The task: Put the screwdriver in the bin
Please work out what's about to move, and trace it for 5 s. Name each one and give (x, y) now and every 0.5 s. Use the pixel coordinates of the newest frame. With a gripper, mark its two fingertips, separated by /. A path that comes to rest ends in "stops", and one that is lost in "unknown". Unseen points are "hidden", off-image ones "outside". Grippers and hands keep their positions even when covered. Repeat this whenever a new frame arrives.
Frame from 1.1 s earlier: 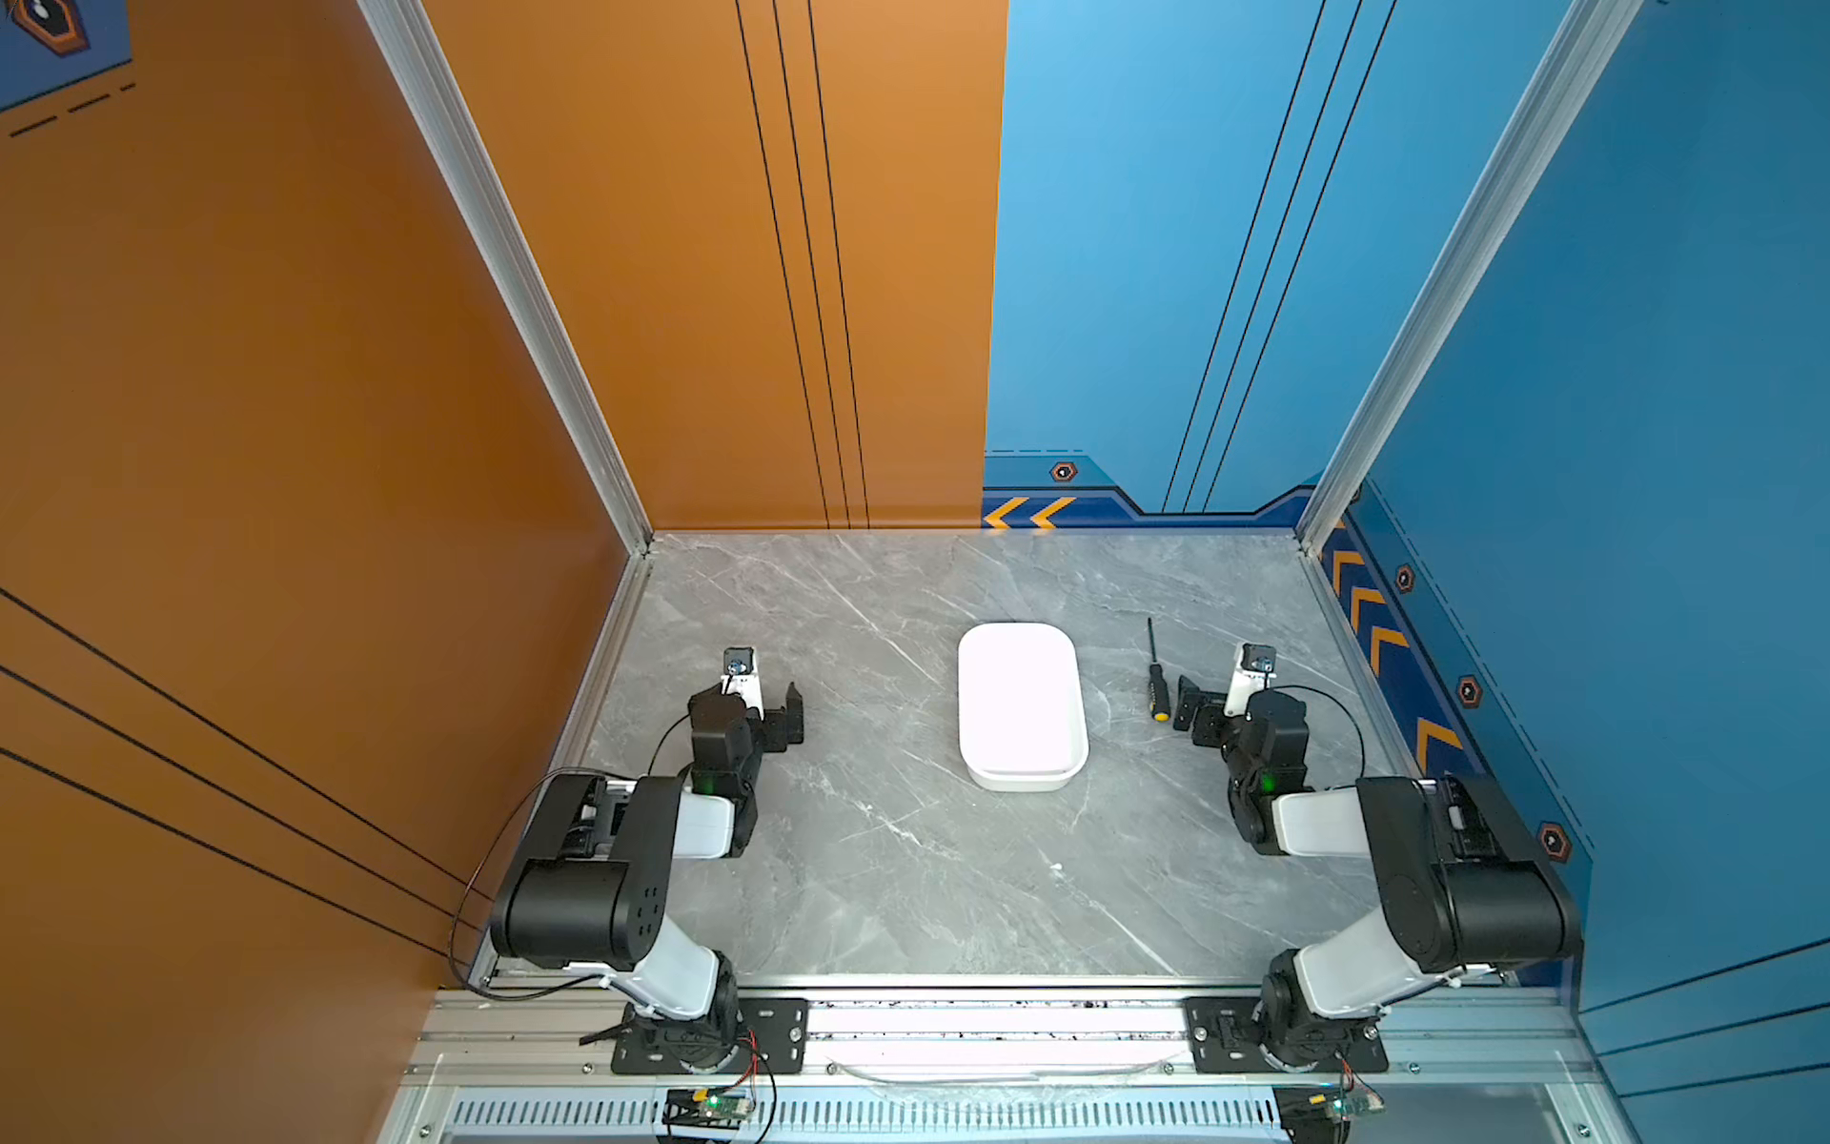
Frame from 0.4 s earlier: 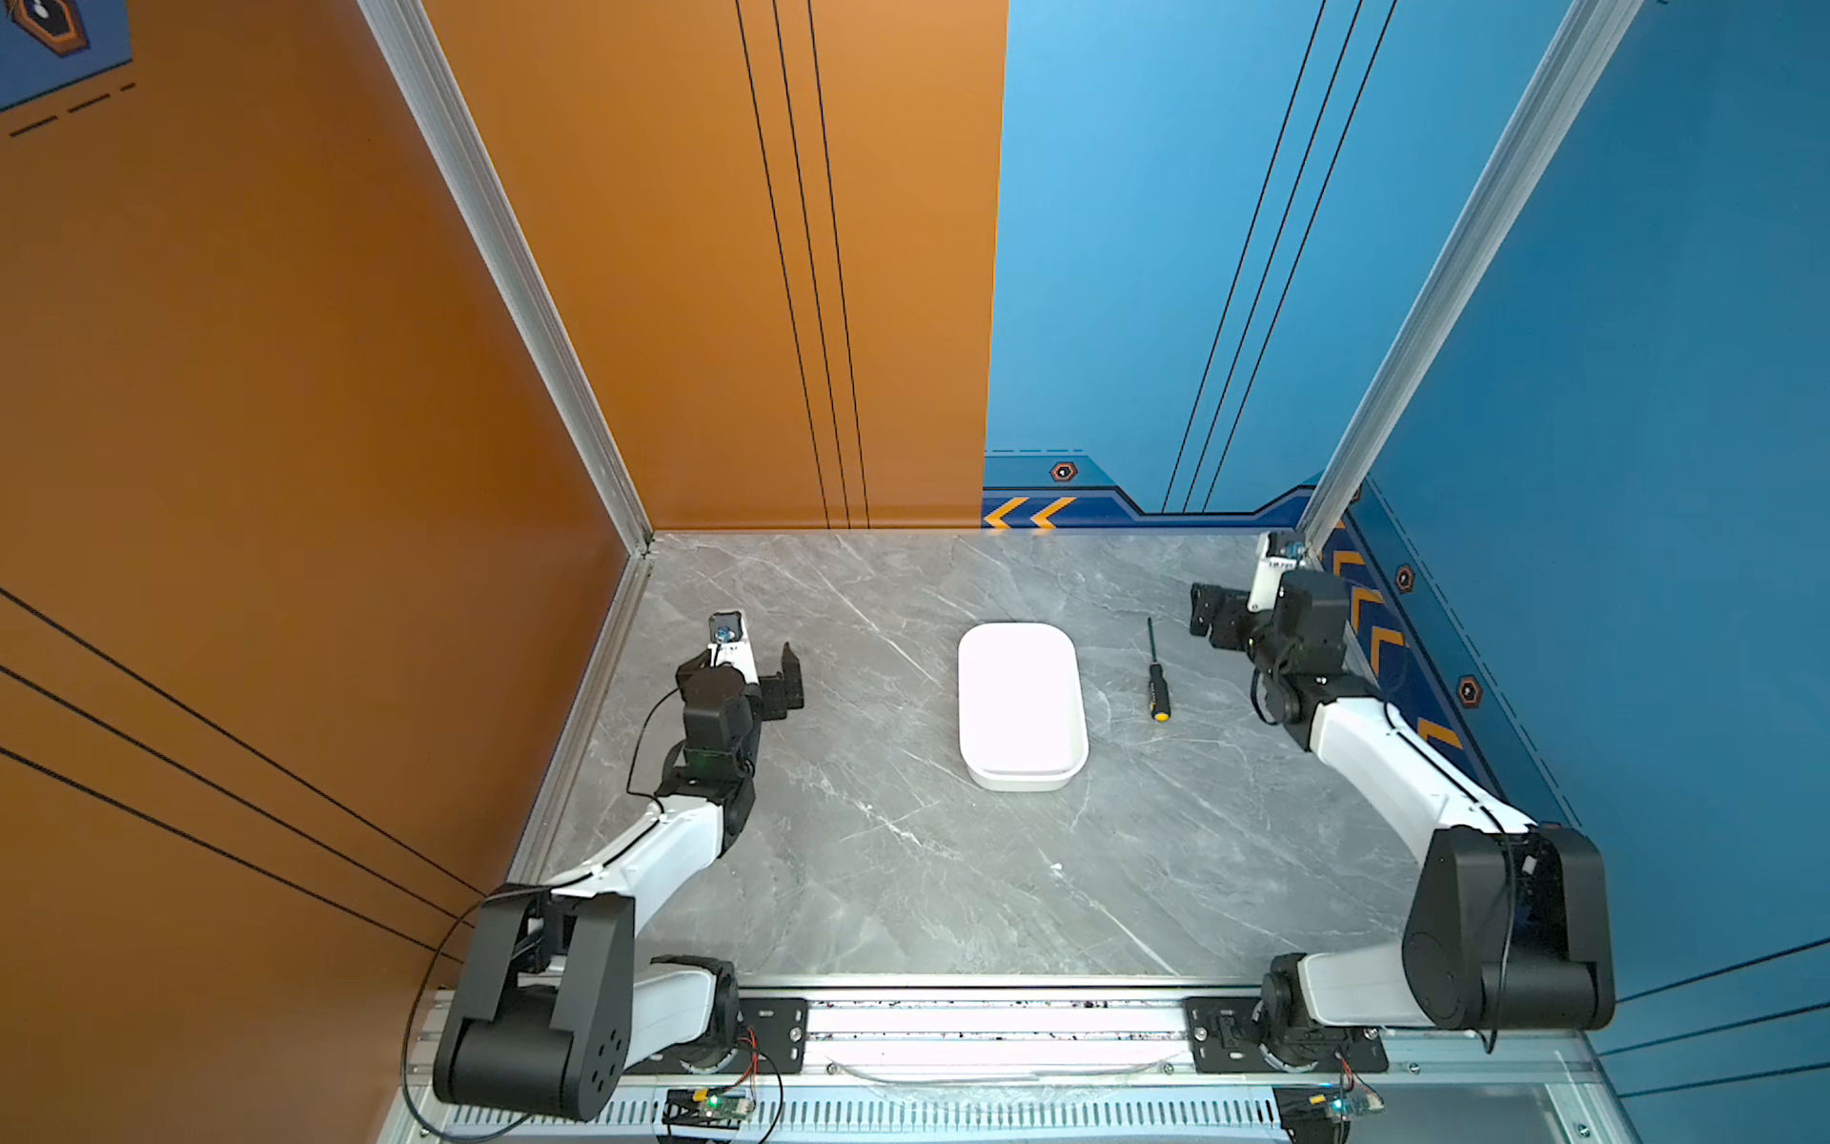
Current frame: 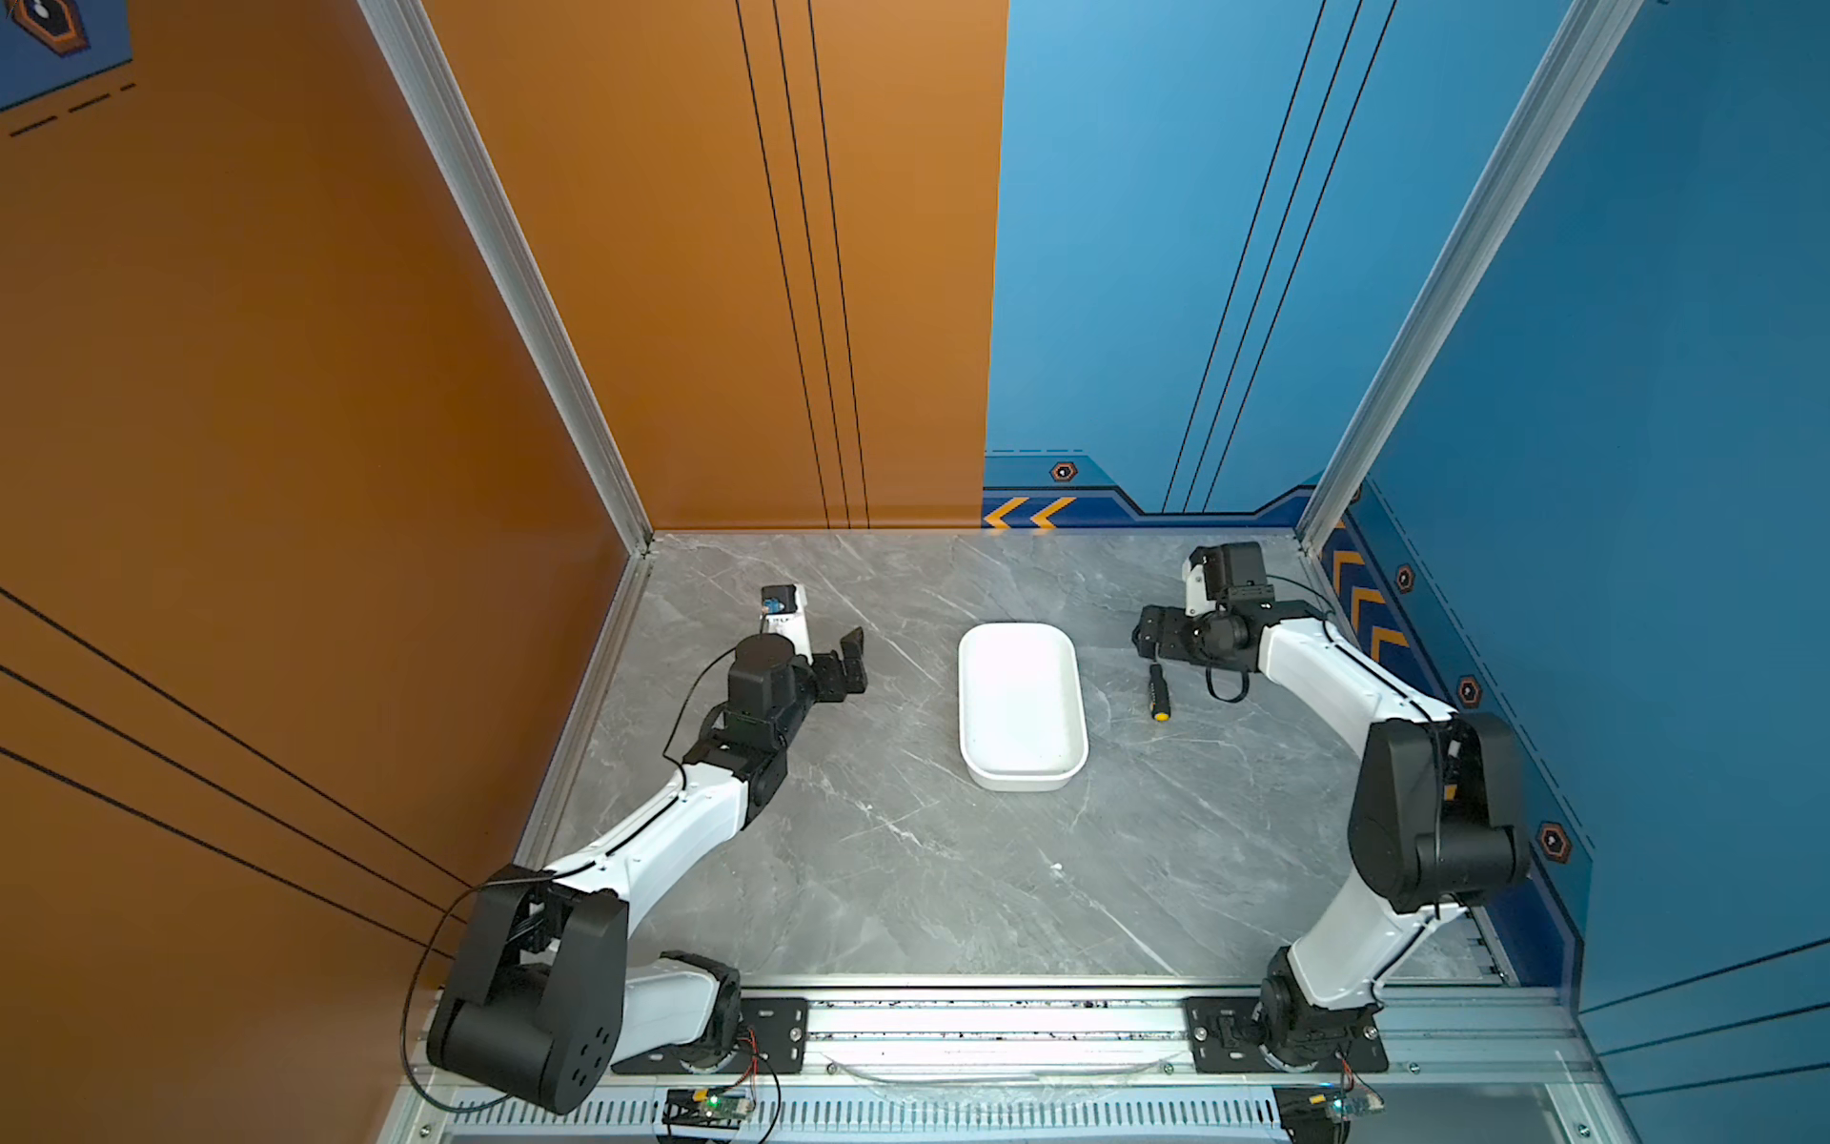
black screwdriver with yellow end: (1155, 678) (1155, 678) (1155, 678) (1154, 677) (1146, 667) (1116, 640) (1028, 670) (1015, 695) (1013, 696) (1017, 705) (1021, 713)
left gripper: (855, 643)/(861, 629) (895, 678)/(898, 663) (924, 697)/(927, 686) (927, 717)/(930, 705) (929, 730)/(932, 718) stops
right gripper: (1135, 643)/(1144, 618) (1134, 687)/(1169, 687) (1133, 693)/(1172, 696) (1137, 697)/(1170, 699) (1138, 694)/(1158, 694) (1110, 672)/(1131, 672) (1021, 704)/(1042, 704) (1004, 726)/(1026, 726) (1005, 728)/(1028, 728) (1008, 739)/(1030, 739) (1012, 747)/(1032, 747)

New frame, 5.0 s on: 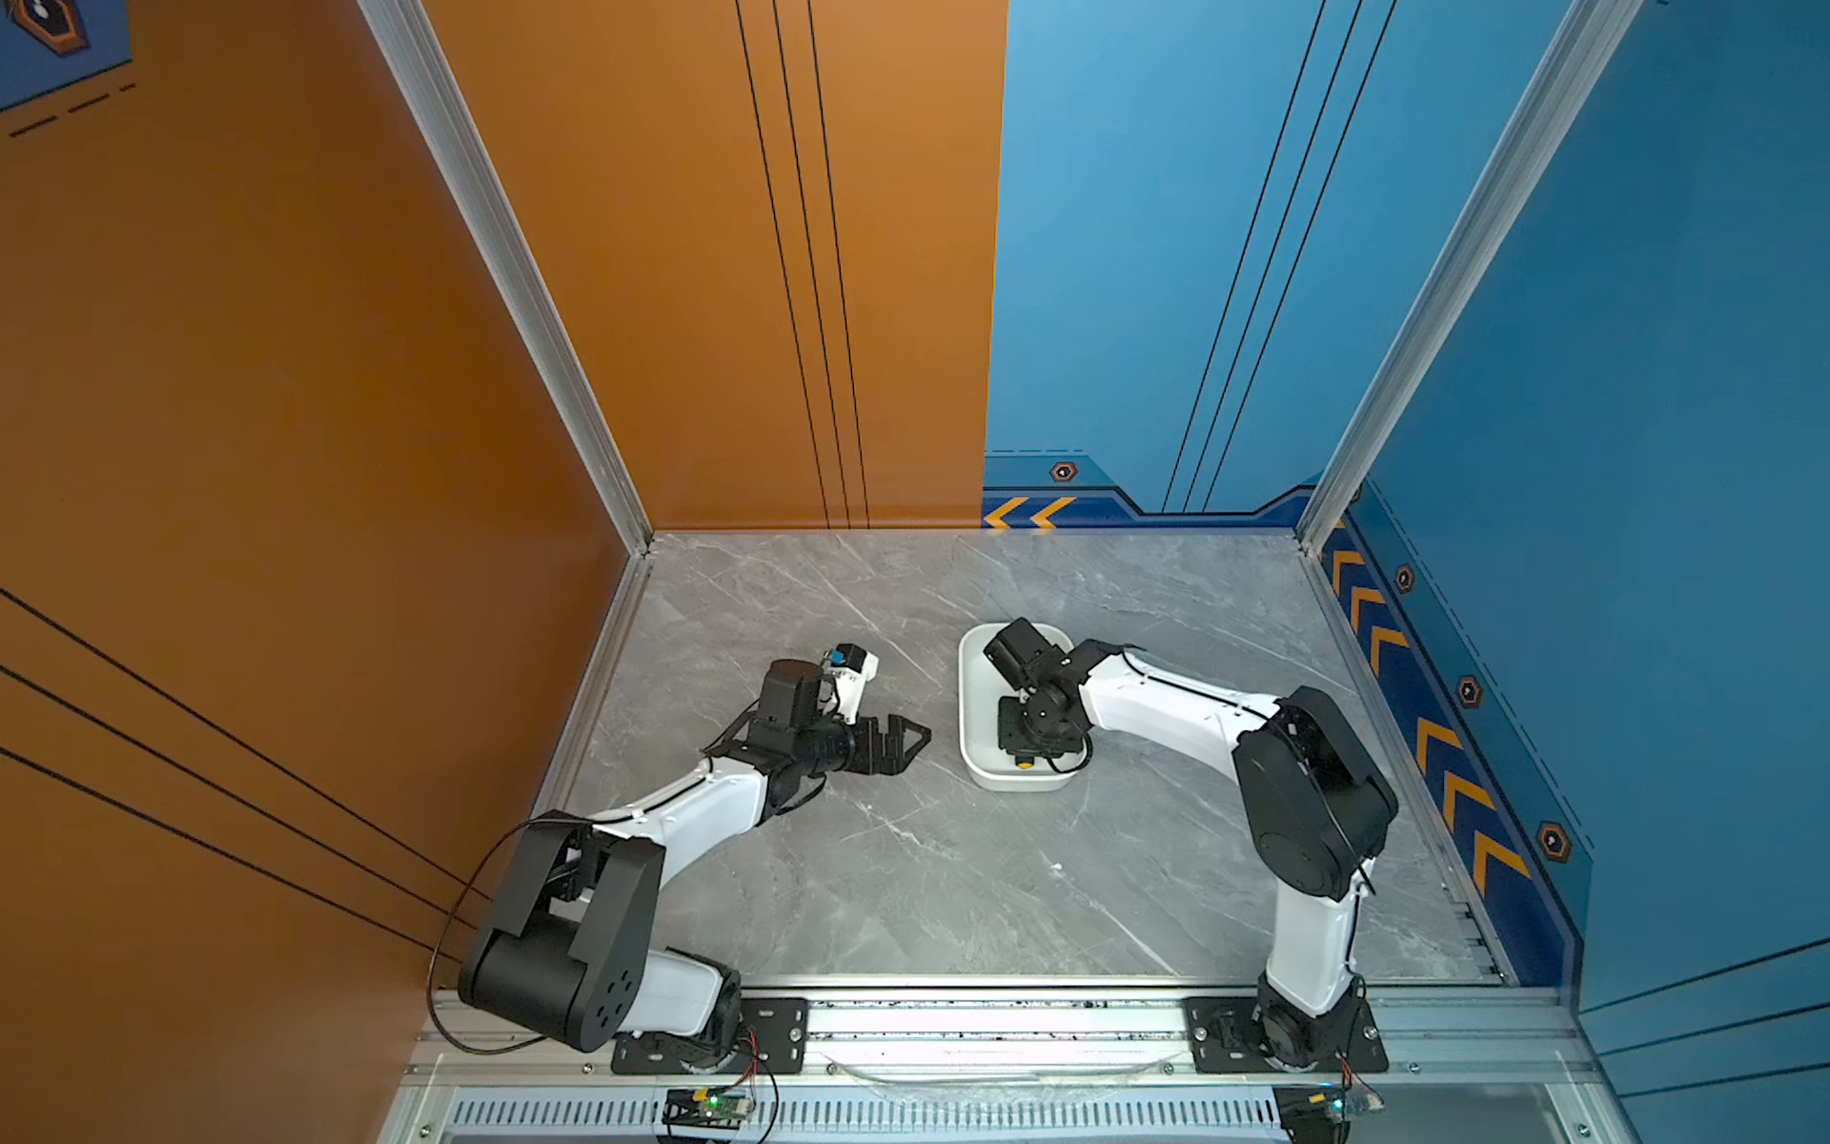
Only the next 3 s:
left gripper: (926, 741)/(929, 729) (926, 744)/(929, 729) (924, 741)/(926, 726) (878, 704)/(881, 689) (772, 701)/(769, 681) (775, 718)/(769, 698) (793, 704)/(787, 684)
right gripper: (1012, 746)/(1032, 746) (1012, 752)/(1035, 752) (1001, 738)/(1044, 741) (1181, 649)/(1189, 627) (1212, 718)/(1218, 698) (1181, 701)/(1187, 681) (1179, 694)/(1184, 674)

